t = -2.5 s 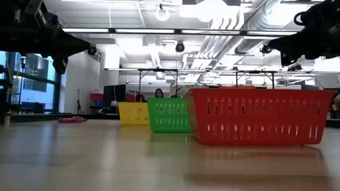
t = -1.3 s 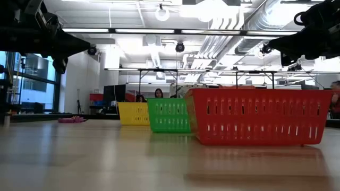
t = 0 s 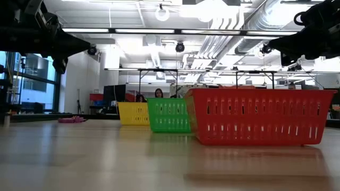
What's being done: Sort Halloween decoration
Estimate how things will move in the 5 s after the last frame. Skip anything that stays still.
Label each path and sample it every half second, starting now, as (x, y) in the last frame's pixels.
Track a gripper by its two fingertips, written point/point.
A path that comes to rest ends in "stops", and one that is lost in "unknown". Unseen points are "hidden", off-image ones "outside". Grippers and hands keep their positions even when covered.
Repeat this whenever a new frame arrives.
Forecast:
robot's right gripper: (270, 45)/(270, 45) (270, 45)/(270, 45) (270, 45)/(270, 45) (270, 45)/(270, 45) (270, 45)/(270, 45) (270, 45)/(270, 45) (270, 45)/(270, 45) (270, 45)/(270, 45) (270, 45)/(270, 45) (269, 21)/(269, 21) (249, 33)/(249, 34)

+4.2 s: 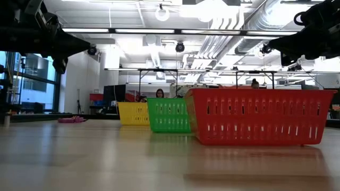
robot's right gripper: (270, 45)/(270, 45) outside (260, 75)/(263, 76) (266, 115)/(277, 115) (265, 119)/(272, 118) (270, 128)/(274, 126) (275, 126)/(275, 126) (266, 112)/(266, 112) (204, 83)/(204, 83) (253, 107)/(259, 109) (255, 118)/(271, 119)

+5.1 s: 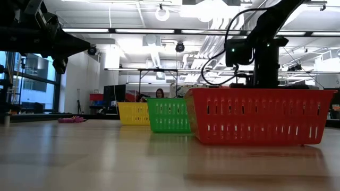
robot's left gripper: (91, 47)/(91, 47) (91, 47)/(91, 47) (91, 47)/(91, 47) (91, 47)/(91, 47) (91, 47)/(91, 47) (92, 45)/(92, 44) (104, 10)/(104, 1) outside outside outside outside
robot's right gripper: (255, 121)/(271, 122) (259, 127)/(269, 128) (265, 121)/(266, 121) (217, 63)/(217, 63) (199, 2)/(199, 2) (200, 2)/(199, 3) (198, 1)/(198, 2) outside (181, 29)/(181, 29) (143, 85)/(143, 85) (137, 101)/(138, 102)

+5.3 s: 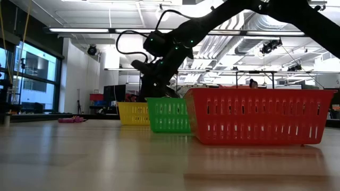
robot's left gripper: outside outside outside outside (128, 9)/outside (78, 82)/(85, 82) (80, 108)/(87, 111) (75, 119)/(81, 122) (79, 118)/(83, 120) (79, 120)/(81, 121) (91, 101)/(91, 101)
robot's right gripper: (139, 102)/(144, 105) (143, 79)/(150, 85) (182, 37)/(186, 46) outside outside outside outside outside outside/(203, 2) stops

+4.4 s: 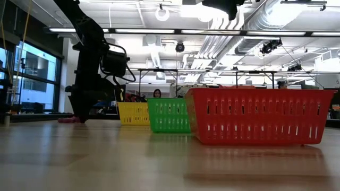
small purple Halloween decoration: (77, 119) hidden hidden hidden (157, 8) (157, 18) (156, 19) (164, 17) (177, 13) hidden hidden
robot's left gripper: (79, 120)/(83, 122) (84, 110)/(84, 110) (146, 6)/(146, 6) outside (159, 9)/(159, 9) (159, 16)/(159, 16) (158, 18)/(158, 18) (158, 20)/(158, 20) (150, 32)/(150, 31) (144, 39)/(145, 38) outside
robot's right gripper: outside/(203, 3) outside/(203, 3) outside outside outside/(170, 14) (161, 10)/(166, 26) (162, 18)/(164, 23) (163, 18)/(163, 18) (180, 13)/(180, 13) (205, 7)/(205, 7) outside

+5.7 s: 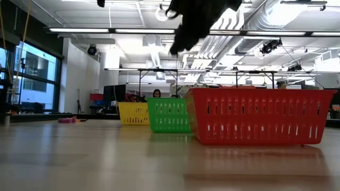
robot's right gripper: (173, 53)/(173, 53) (174, 107)/(174, 107) (172, 108)/(171, 108) (178, 88)/(173, 91) (217, 53)/(214, 60) outside/(211, 10) outside/(210, 9) (249, 74)/(259, 77) (258, 111)/(269, 110) (256, 121)/(268, 120) (261, 122)/(263, 122)

